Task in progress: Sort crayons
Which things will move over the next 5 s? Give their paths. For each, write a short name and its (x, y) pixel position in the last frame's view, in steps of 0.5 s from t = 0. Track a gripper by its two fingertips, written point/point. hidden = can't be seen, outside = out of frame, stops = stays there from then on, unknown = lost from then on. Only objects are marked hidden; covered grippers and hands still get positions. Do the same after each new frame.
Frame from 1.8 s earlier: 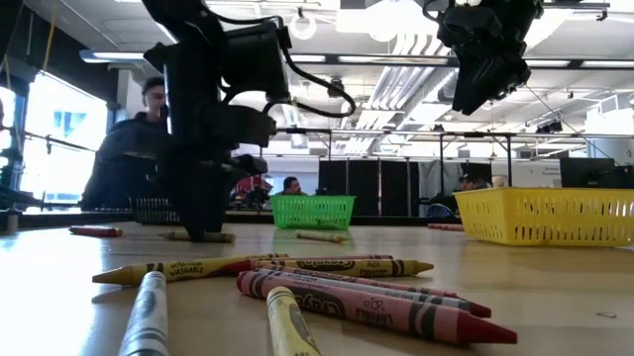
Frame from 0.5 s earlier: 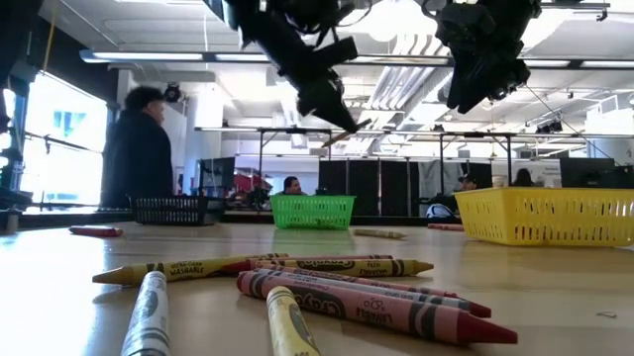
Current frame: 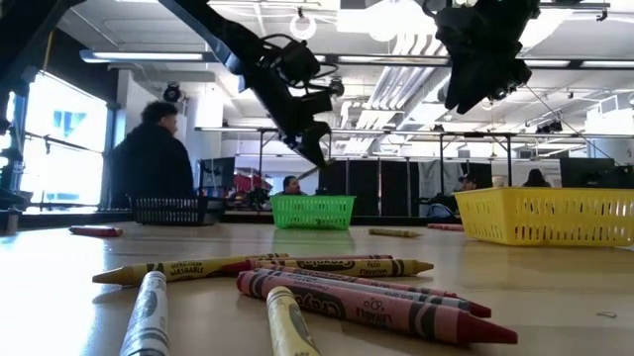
yellow crayon: (394, 232) (406, 232) (411, 232) (415, 232) (416, 231) (415, 231) (396, 205) (326, 153) hidden hidden hidden
robot's left gripper: (323, 165)/(323, 165) (322, 166)/(324, 167) (305, 130)/(308, 129) (286, 65)/(289, 63) (273, 30)/(276, 27) outside outside outside outside (229, 15)/(230, 8) (50, 37)/(57, 25)
robot's right gripper: (451, 109)/(459, 114) (443, 143)/(453, 145) (418, 217)/(428, 218) (411, 227)/(421, 228) (413, 227)/(419, 228) (421, 245)/(426, 245) (398, 205)/(398, 205) (322, 150)/(323, 151) (323, 163)/(327, 165) (327, 137)/(333, 145) (384, 95)/(388, 104)

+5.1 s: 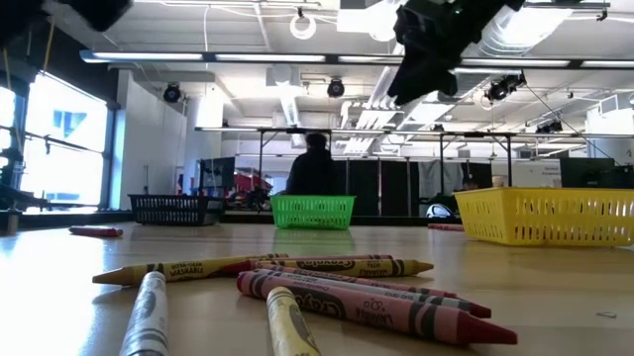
gray crayon: hidden hidden hidden hidden hidden hidden (130, 144) (151, 161) (173, 178) hidden hidden
robot's left gripper: outside outside outside outside outside outside (118, 159)/(118, 159) (188, 163)/(188, 163) (181, 175)/(184, 176) (215, 161)/(218, 158) (86, 171)/(80, 169)
robot's right gripper: (393, 97)/(397, 105) (408, 102)/(410, 109) (409, 103)/(411, 109) (409, 103)/(411, 110) (412, 105)/(413, 111) (412, 105)/(413, 111) (409, 104)/(411, 111) (406, 106)/(411, 113) (406, 114)/(414, 118) (411, 119)/(419, 123) (435, 131)/(443, 134)

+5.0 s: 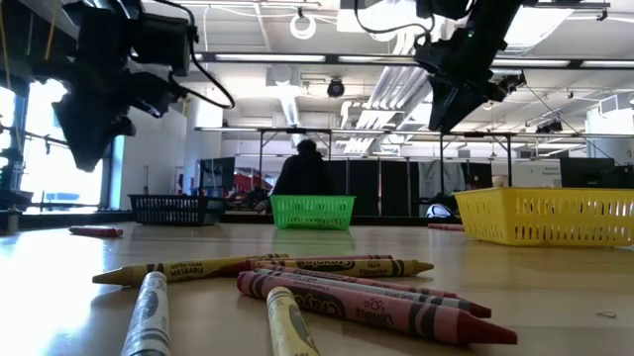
red crayon: (96, 231) (96, 231) (85, 232) (10, 234) hidden hidden hidden hidden hidden hidden hidden
yellow crayon: hidden hidden hidden (95, 233) (91, 233) (92, 233) (95, 232) (103, 232) (297, 133) (320, 162) hidden
robot's left gripper: (88, 170)/(84, 168) (105, 187)/(97, 186) (109, 220)/(100, 221) (120, 227)/(111, 229) (118, 193)/(109, 192) (101, 210)/(88, 210) (103, 237)/(90, 238) (106, 236)/(105, 236) (302, 135)/(302, 135) (328, 152)/(328, 152) (330, 164)/(333, 165)

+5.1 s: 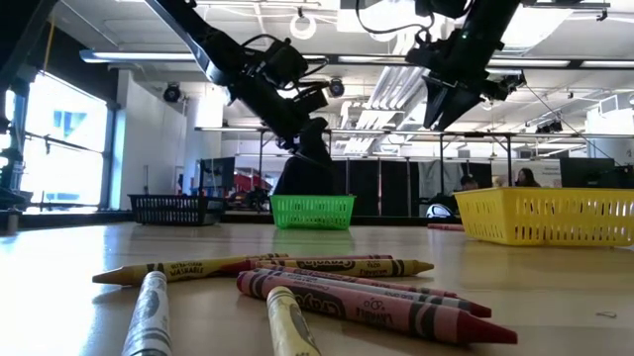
robot's left gripper: (329, 165)/(332, 166) (326, 98)/(329, 95) (225, 61)/(228, 51) (19, 47)/(26, 35) outside outside outside outside outside outside (225, 68)/(225, 68)
robot's right gripper: (428, 128)/(438, 131) (423, 126)/(433, 129) (423, 126)/(432, 130) (423, 124)/(431, 128) (423, 120)/(431, 124) (424, 119)/(430, 124) (424, 120)/(430, 124) (424, 120)/(431, 124) (423, 120)/(430, 124) (422, 120)/(429, 123) (416, 110)/(423, 117)

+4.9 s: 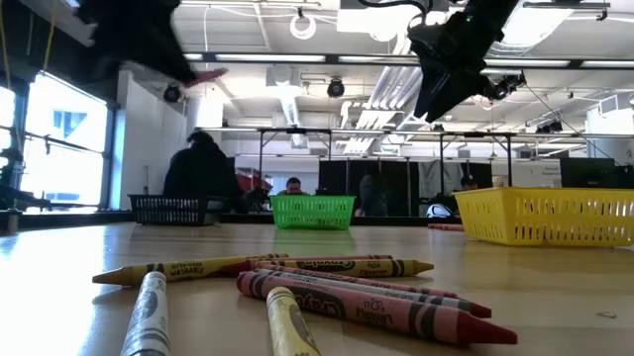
red crayon: (201, 78) (271, 52) (297, 42) (307, 38) (308, 37) (309, 37) (309, 37) (309, 37) (313, 42) (362, 75) (502, 144)
robot's left gripper: (192, 84)/(192, 84) (277, 60)/(277, 59) (306, 43)/(306, 43) (310, 48)/(310, 48) (313, 42)/(313, 42) (313, 42)/(313, 42) (313, 43)/(313, 43) (313, 42)/(313, 42) (313, 43)/(313, 42) (302, 69)/(308, 59) (295, 82)/(301, 73)
robot's right gripper: (420, 116)/(427, 122) (349, 22)/(355, 37) (329, 12)/(337, 33) (316, 20)/(325, 40) (315, 18)/(323, 39) (314, 11)/(322, 32) (305, 21)/(313, 43) (303, 33)/(309, 47) (305, 37)/(306, 38) (341, 68)/(341, 68) (518, 158)/(519, 158)

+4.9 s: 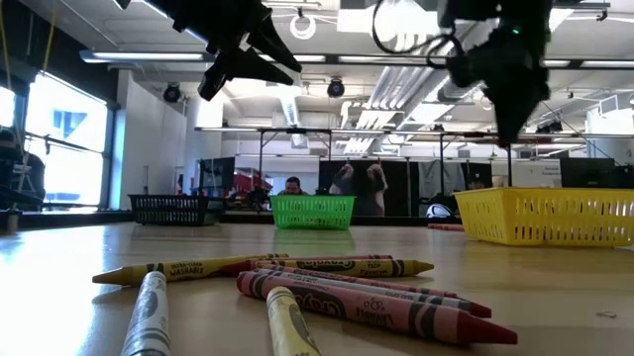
yellow crayon: (188, 269) (188, 269) (188, 269) (188, 269) (188, 269) (188, 269) (192, 267) (228, 254) (323, 185) hidden hidden
robot's left gripper: (295, 82)/(302, 72) (296, 81)/(302, 72) (239, 90)/(242, 77) (233, 138)/(222, 118) (243, 176)/(243, 171) (174, 221)/(183, 218) (160, 275)/(168, 277) (160, 308)/(161, 309) (330, 168)/(331, 168) (345, 161)/(346, 161) (316, 174)/(324, 173)
robot's right gripper: (506, 146)/(507, 146) (541, 181)/(544, 182) (549, 155)/(549, 162) (548, 85)/(544, 103) (539, 27)/(539, 52) (545, 25)/(543, 50) (550, 37)/(546, 60) (552, 36)/(549, 60) outside (462, 49)/(465, 59) (457, 77)/(461, 83)

